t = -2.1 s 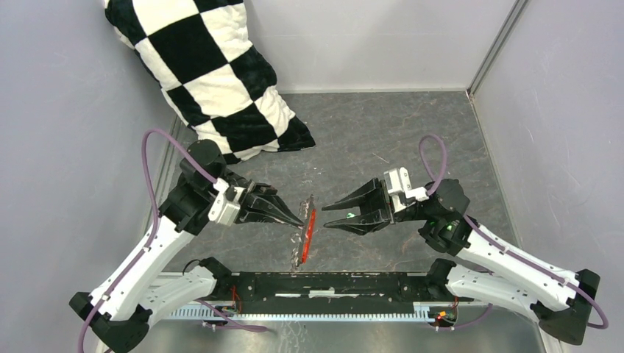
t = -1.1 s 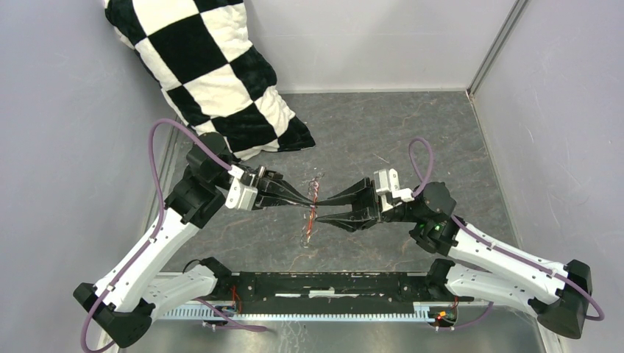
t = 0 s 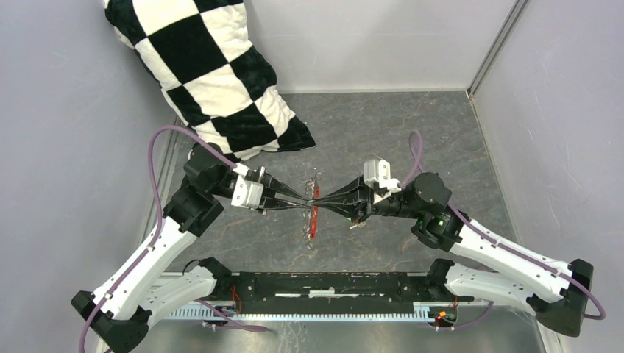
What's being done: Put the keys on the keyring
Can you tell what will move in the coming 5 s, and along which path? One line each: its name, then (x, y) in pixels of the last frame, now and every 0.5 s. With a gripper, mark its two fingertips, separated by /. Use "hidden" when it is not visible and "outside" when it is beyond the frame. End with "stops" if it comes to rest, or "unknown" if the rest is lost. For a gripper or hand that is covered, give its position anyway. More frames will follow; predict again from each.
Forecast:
robot's left gripper: (312, 203)/(312, 206) (308, 202)/(308, 206) (309, 203)/(309, 205) (307, 208)/(307, 208) (306, 209)/(306, 209) (308, 201)/(308, 201) (310, 198)/(310, 198) (312, 194)/(312, 194) stops
robot's right gripper: (313, 200)/(313, 200) (314, 202)/(314, 202) (311, 206)/(311, 206) (309, 208)/(309, 208) (310, 211)/(312, 198) (327, 210)/(340, 187) (333, 214)/(329, 201) (318, 210)/(313, 203) (315, 205)/(310, 195) (311, 201)/(307, 193) (305, 196)/(301, 190)

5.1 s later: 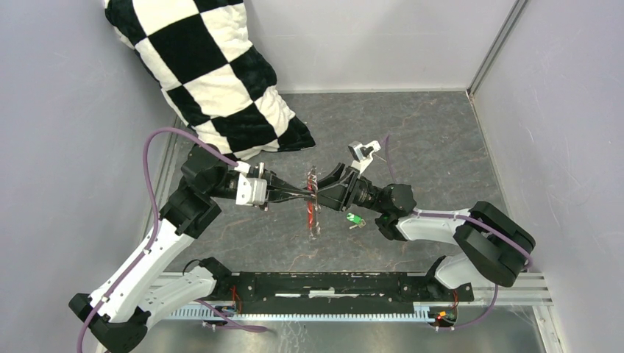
robot's left gripper: (312, 193)/(312, 193) (311, 195)/(311, 195) (309, 198)/(309, 198) (305, 198)/(305, 198) (300, 191)/(300, 191) (298, 194)/(298, 194) (298, 197)/(298, 197) (297, 198)/(297, 198) (302, 191)/(302, 191) (305, 190)/(305, 190) (305, 181)/(305, 181)
robot's right gripper: (304, 196)/(301, 191) (305, 191)/(303, 187) (315, 187)/(315, 183) (319, 187)/(319, 184) (319, 188)/(319, 186) (319, 194)/(319, 192) (319, 199)/(319, 197) (323, 195)/(323, 194) (320, 195)/(319, 194) (322, 191)/(321, 187) (324, 192)/(323, 187)

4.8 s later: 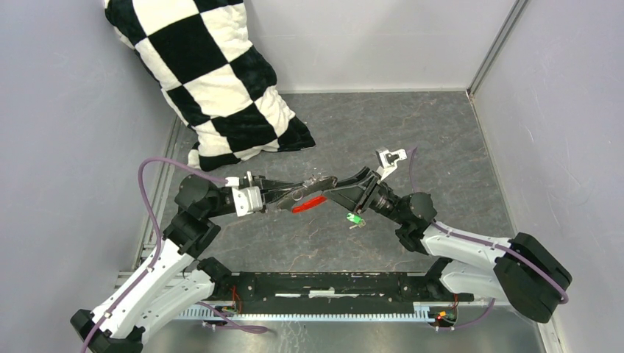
robot's right gripper: (322, 191)/(322, 187) (324, 193)/(324, 188) (336, 183)/(345, 170) (326, 187)/(332, 173) (318, 181)/(320, 173) (317, 179)/(318, 175) (315, 182)/(316, 180) (312, 182)/(312, 182) (315, 187)/(316, 180) (316, 186)/(318, 178) (313, 177)/(313, 175)

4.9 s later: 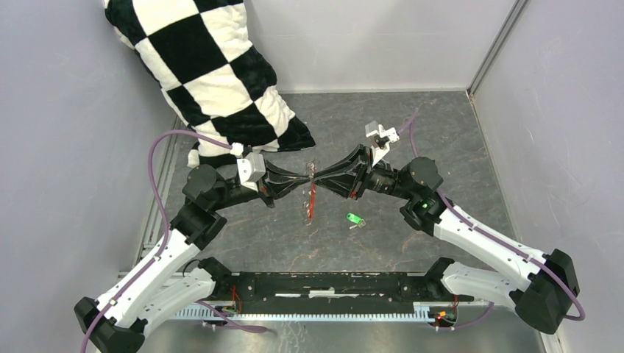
metal keyring holder with red handle: (311, 192) (311, 186) (312, 186) (310, 190) (311, 191) (311, 190) (311, 195) (313, 200) (315, 206) (314, 209) (311, 212)
robot's left gripper: (309, 176)/(309, 176) (309, 176)/(309, 176) (309, 176)/(309, 176) (309, 176)/(309, 176) (309, 176)/(309, 176) (309, 176)/(309, 176) (309, 177)/(309, 177) (312, 179)/(314, 189) (312, 202)/(312, 209) (311, 203)/(311, 208) (309, 200)/(309, 204)
robot's right gripper: (313, 178)/(314, 175) (312, 179)/(313, 174) (313, 181)/(313, 178) (313, 182)/(314, 178) (312, 177)/(312, 176) (312, 180)/(312, 178) (312, 181)/(312, 181) (319, 184)/(319, 184) (319, 196)/(319, 196) (315, 200)/(315, 200) (313, 202)/(313, 202)

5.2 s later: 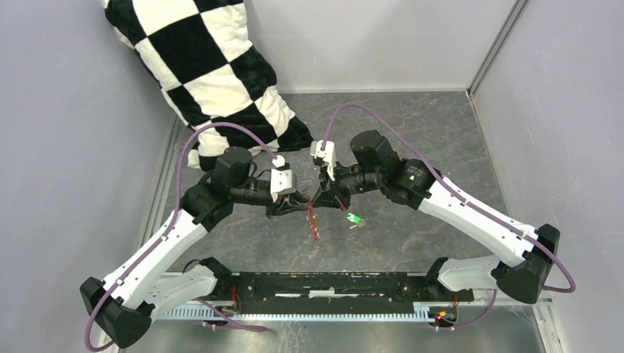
metal keyring holder with red handle: (310, 213) (310, 215) (312, 218) (315, 216) (317, 212) (320, 206) (319, 206) (318, 206) (320, 204) (316, 217) (311, 217)
robot's left gripper: (308, 202)/(308, 207) (309, 208)/(309, 208) (310, 213)/(310, 213) (315, 208)/(315, 208) (316, 203)/(316, 203) (319, 197)/(319, 197) (319, 195)/(319, 195) (317, 200)/(317, 200) (312, 195)/(311, 203) (311, 199)/(311, 206) (312, 207)/(311, 211)
robot's right gripper: (312, 204)/(312, 204) (310, 207)/(310, 207) (307, 208)/(308, 203) (326, 203)/(327, 194) (327, 208)/(328, 193) (327, 208)/(327, 189) (321, 199)/(321, 192) (319, 198)/(319, 198) (322, 197)/(322, 197) (318, 207)/(318, 207) (313, 207)/(313, 207)

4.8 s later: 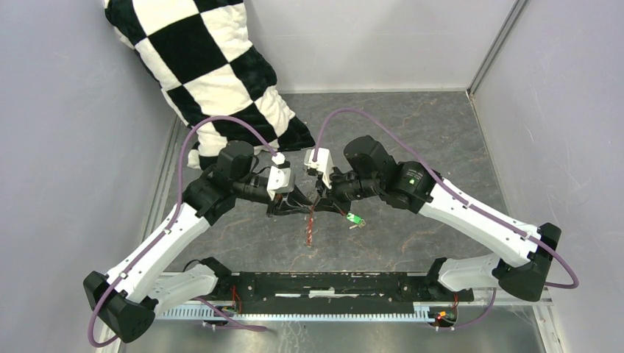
robot's left gripper: (312, 205)/(311, 211) (311, 209)/(311, 209) (311, 216)/(311, 216) (309, 215)/(309, 215) (311, 216)/(311, 216) (310, 220)/(310, 220) (312, 219)/(312, 219) (313, 220)/(313, 220) (315, 211)/(315, 211) (315, 214)/(315, 214) (314, 220)/(314, 220)
robot's right gripper: (314, 207)/(314, 207) (313, 209)/(313, 208) (332, 199)/(335, 188) (329, 203)/(332, 193) (326, 198)/(328, 188) (315, 198)/(317, 190) (310, 199)/(311, 191) (321, 200)/(325, 185) (324, 212)/(325, 192) (320, 212)/(320, 194) (345, 209)/(361, 185)

